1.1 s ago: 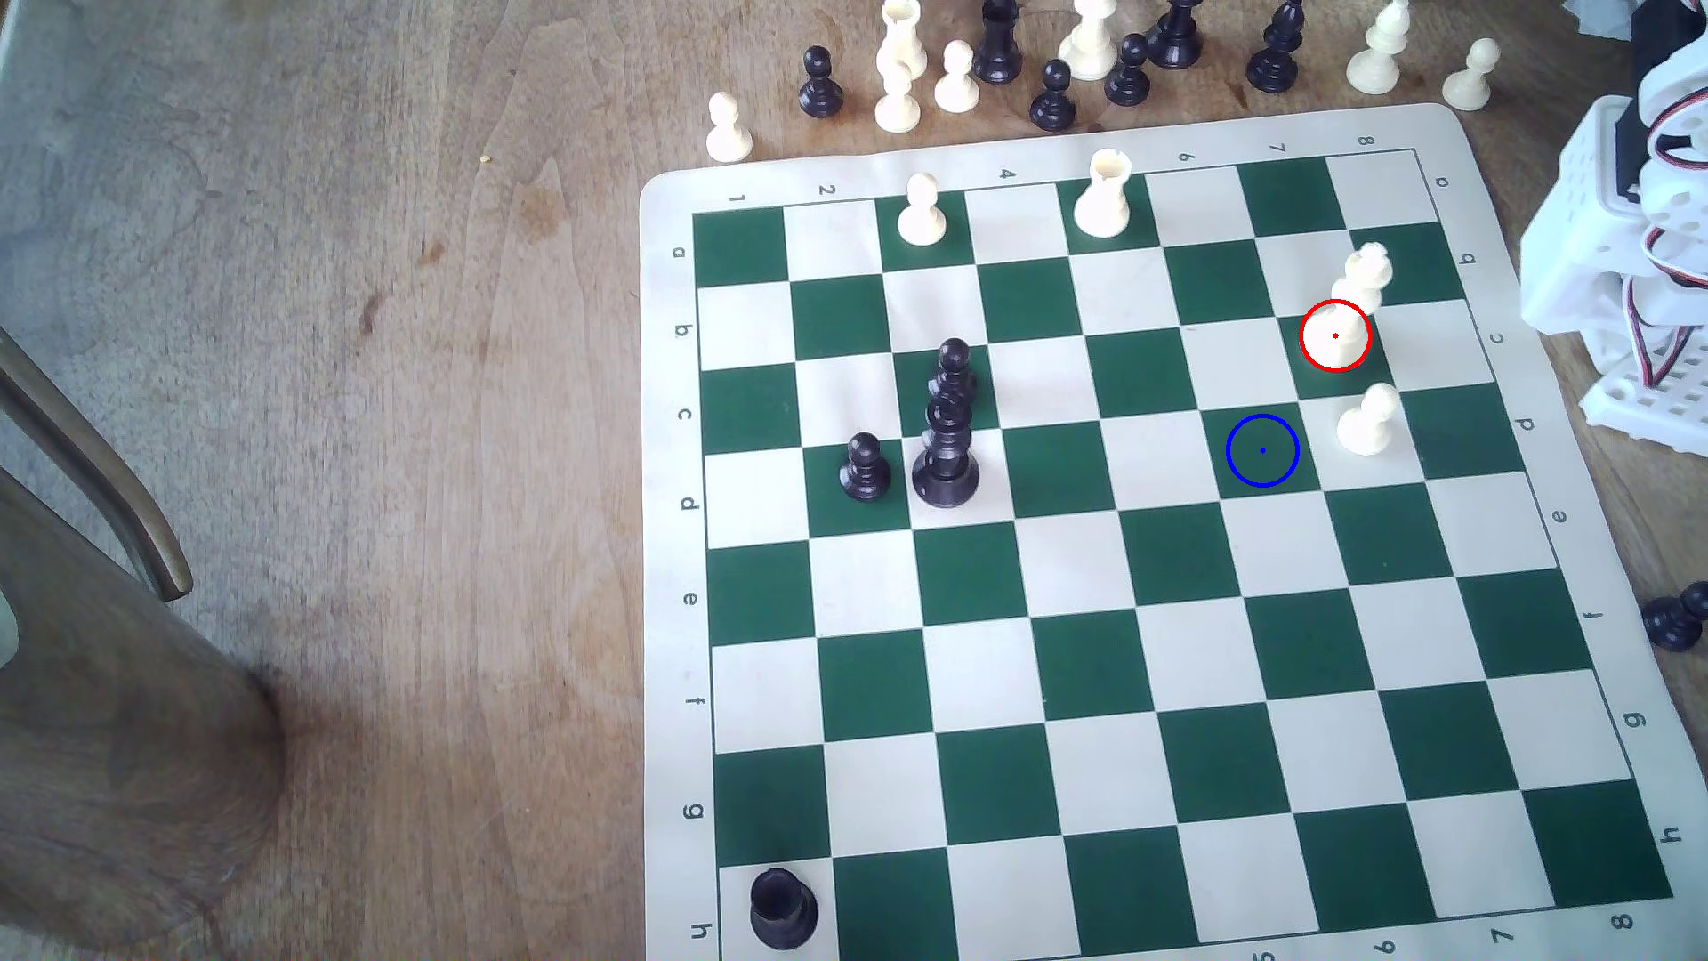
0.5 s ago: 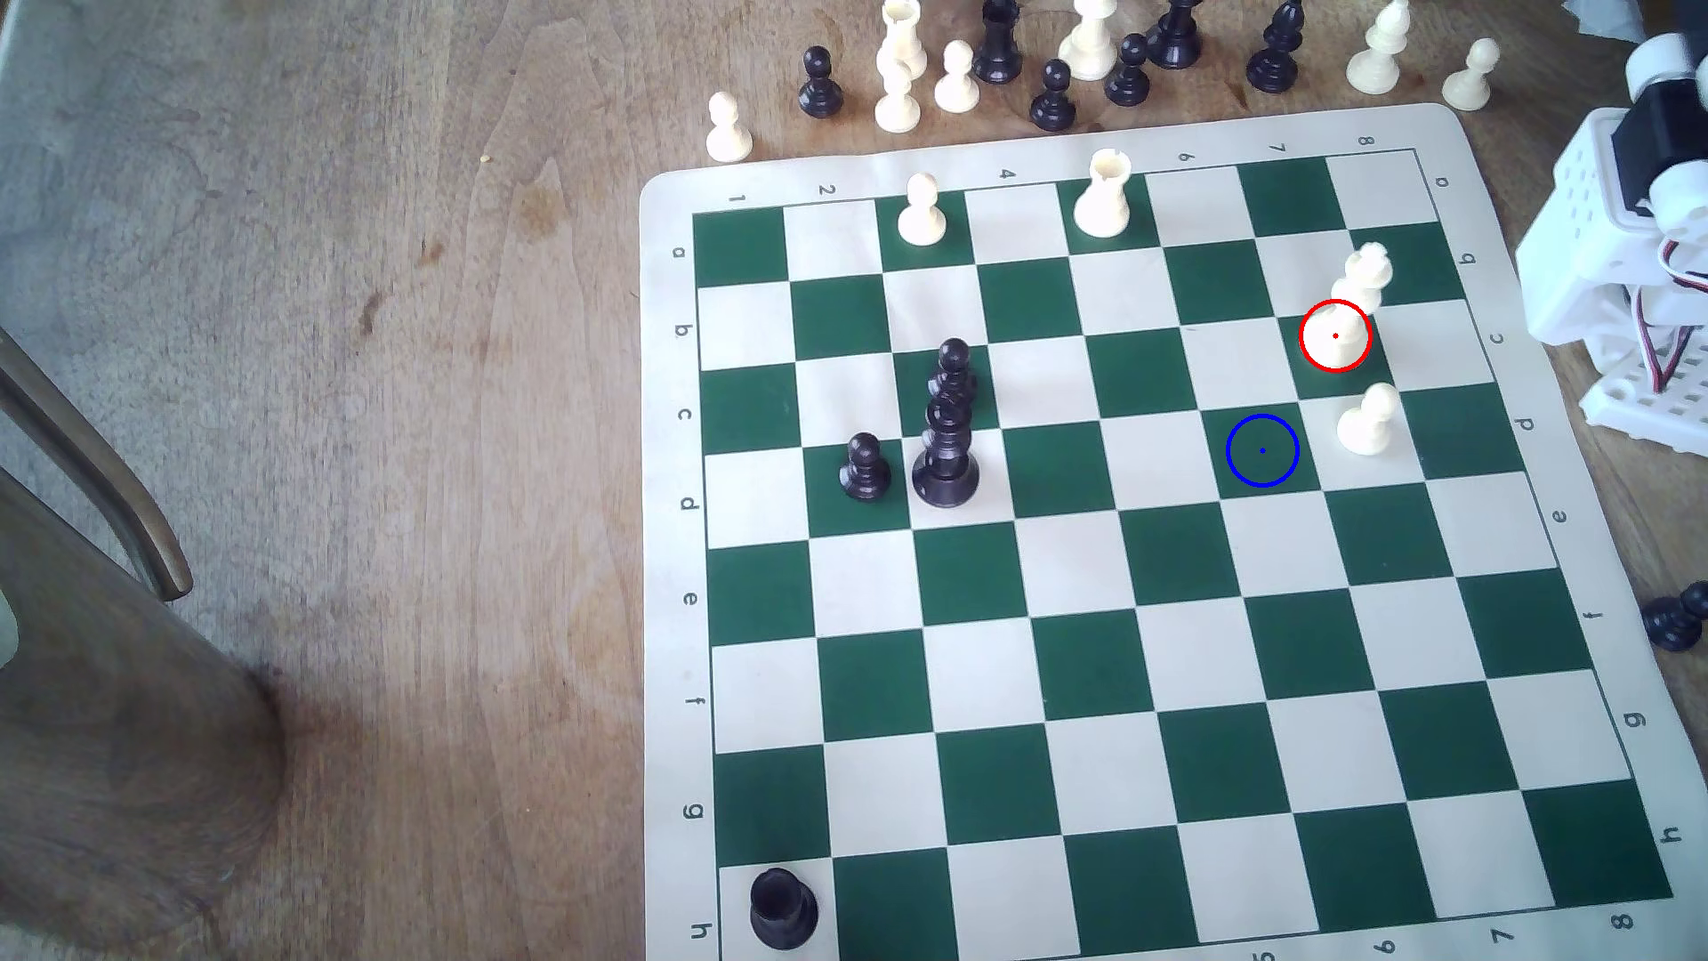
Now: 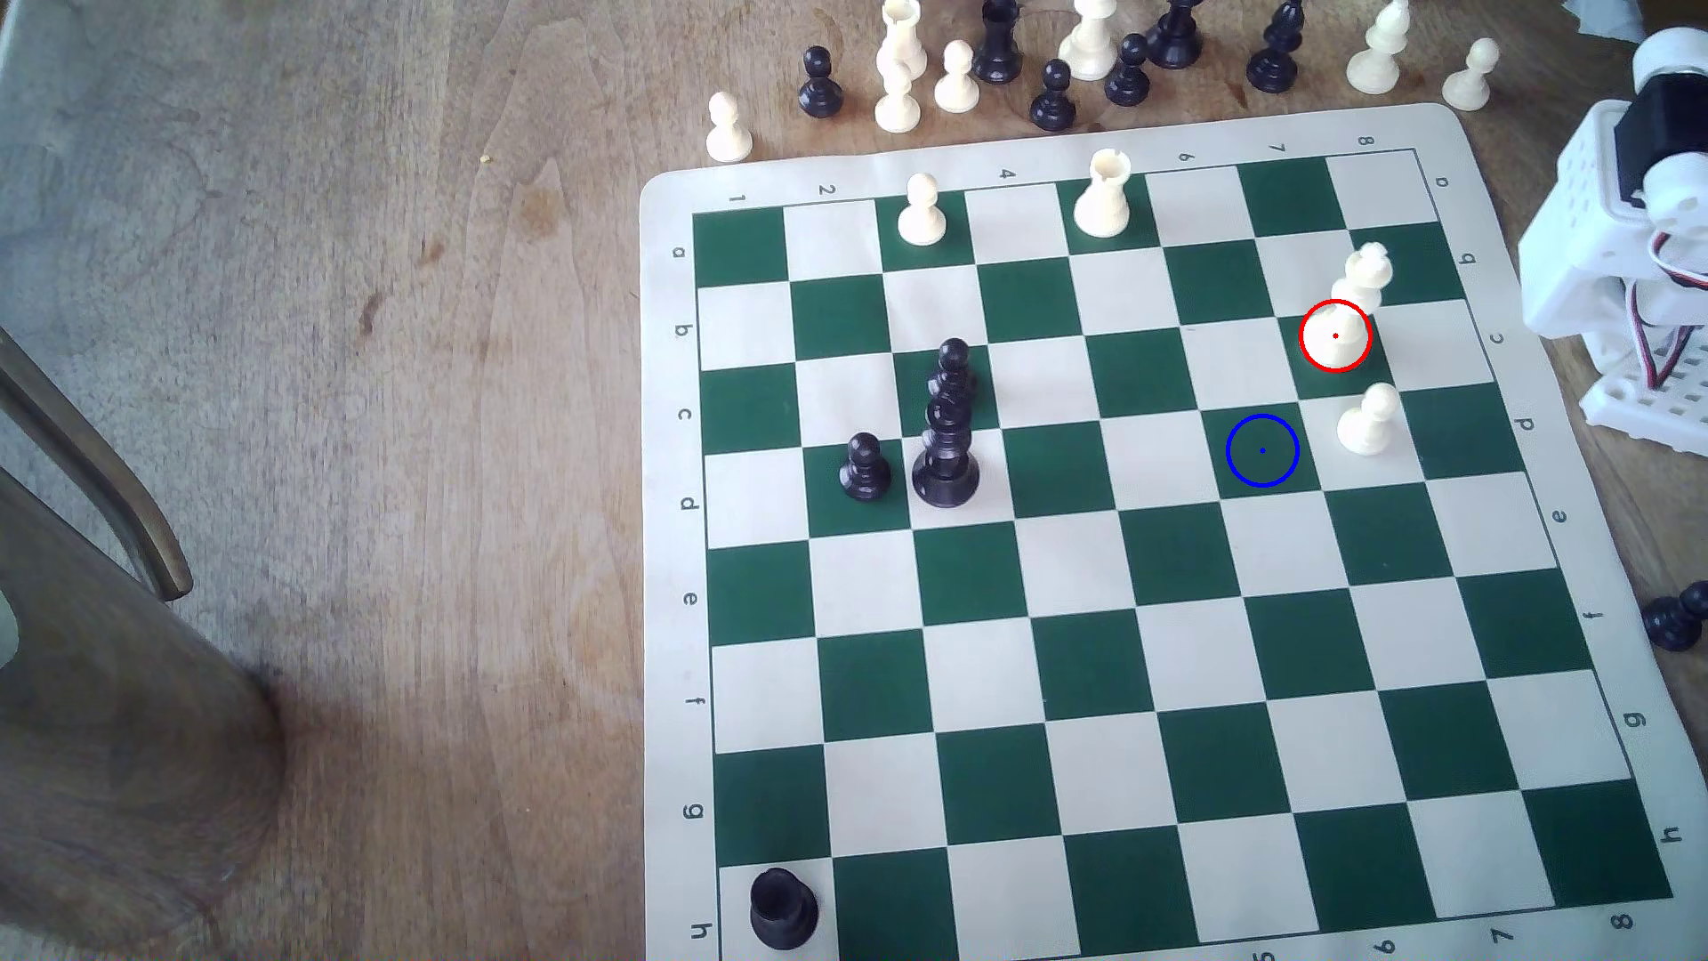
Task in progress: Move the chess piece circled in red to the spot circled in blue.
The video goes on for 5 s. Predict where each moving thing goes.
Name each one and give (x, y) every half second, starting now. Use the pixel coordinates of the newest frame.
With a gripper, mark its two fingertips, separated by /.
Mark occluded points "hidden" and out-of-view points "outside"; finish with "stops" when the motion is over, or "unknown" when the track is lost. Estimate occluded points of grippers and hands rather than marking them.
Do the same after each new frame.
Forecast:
white chess king: (1348, 310) (1348, 310) (1348, 310) (1348, 310) (1348, 310) (1348, 310) (1348, 310) (1343, 297) (1320, 260) (1303, 319) (1286, 378)
gripper: outside outside (1336, 123)/(1350, 94) (1309, 208)/(1334, 166) (1356, 267)/(1375, 224) (1348, 300)/(1365, 261) (1350, 310)/(1362, 281) (1352, 318)/(1358, 301) (1321, 267)/(1327, 249) (1272, 412)/(1275, 393) (1265, 447)/(1267, 429)

